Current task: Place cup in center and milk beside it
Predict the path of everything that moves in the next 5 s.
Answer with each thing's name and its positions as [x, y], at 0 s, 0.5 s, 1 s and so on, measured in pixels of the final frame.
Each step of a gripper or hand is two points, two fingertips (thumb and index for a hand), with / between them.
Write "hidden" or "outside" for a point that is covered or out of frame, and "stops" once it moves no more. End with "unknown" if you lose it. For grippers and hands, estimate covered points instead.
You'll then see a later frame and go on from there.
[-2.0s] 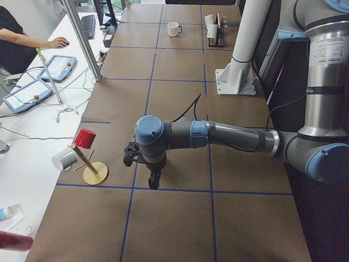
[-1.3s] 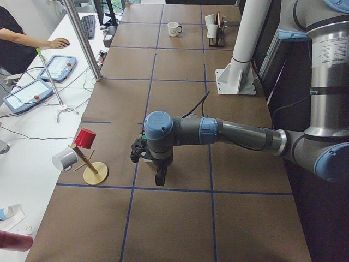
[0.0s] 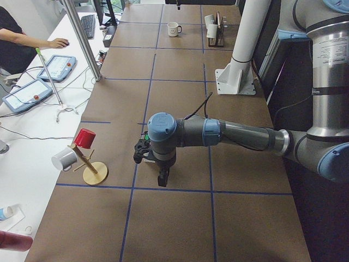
white mug with dark handle: [174, 29] [174, 29] [174, 29] [173, 31] [171, 38] [168, 51] [165, 65] [164, 71] stops
left gripper: [162, 186]/[164, 181] [162, 185]/[164, 180] [162, 183]/[164, 178] [162, 182]/[164, 177] [162, 180]/[164, 175] [162, 178]/[164, 173] [162, 176]/[164, 172] [159, 167]/[161, 163] [155, 154]/[156, 149] [150, 140]/[151, 136] [143, 144]/[146, 139]
right gripper: [179, 10]/[179, 8] [176, 15]/[176, 13] [173, 21]/[173, 19] [171, 26]/[171, 24] [169, 33]/[169, 31] [166, 46]/[166, 44] [164, 60]/[164, 57] [164, 59]/[164, 56] [166, 47]/[166, 45] [168, 35]/[168, 33] [172, 29]/[172, 27]
person's hand: [63, 42]/[69, 43] [63, 42]/[69, 43] [63, 42]/[69, 43] [64, 41]/[69, 41] [65, 34]/[69, 30] [66, 33]/[69, 30] [66, 32]/[70, 30] [66, 34]/[70, 33] [64, 38]/[69, 38] [62, 42]/[68, 43] [62, 42]/[68, 43]

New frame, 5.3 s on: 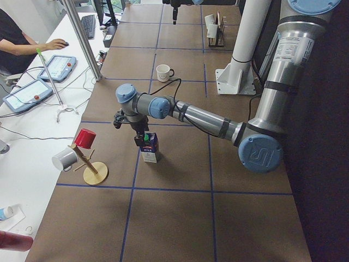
blue and white milk carton: [149, 148] [149, 136] [149, 125] [151, 110] [155, 92] [159, 75] stops
left gripper: [139, 146]/[143, 141] [142, 132]/[144, 128] [144, 118]/[146, 115] [148, 103]/[149, 99] [152, 84]/[153, 81] [156, 66]/[157, 63] [155, 72]/[155, 69] [152, 87]/[151, 84] [148, 101]/[146, 99] [145, 119]/[143, 117] [141, 144]/[142, 141]
right gripper: [174, 25]/[174, 23] [175, 24]/[175, 22] [176, 23]/[176, 22] [177, 22]/[177, 20] [178, 20]/[178, 19] [179, 19]/[179, 17] [179, 18]/[179, 16] [178, 14]/[178, 13] [178, 11]/[178, 9] [177, 8]/[177, 7] outside

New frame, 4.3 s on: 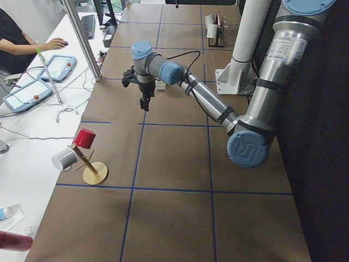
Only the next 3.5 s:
left gripper: [146, 111]/[143, 109] [142, 136]/[142, 133] [138, 161]/[141, 158] [134, 186]/[140, 183] [140, 188]/[146, 186] [144, 189]/[149, 186] stops

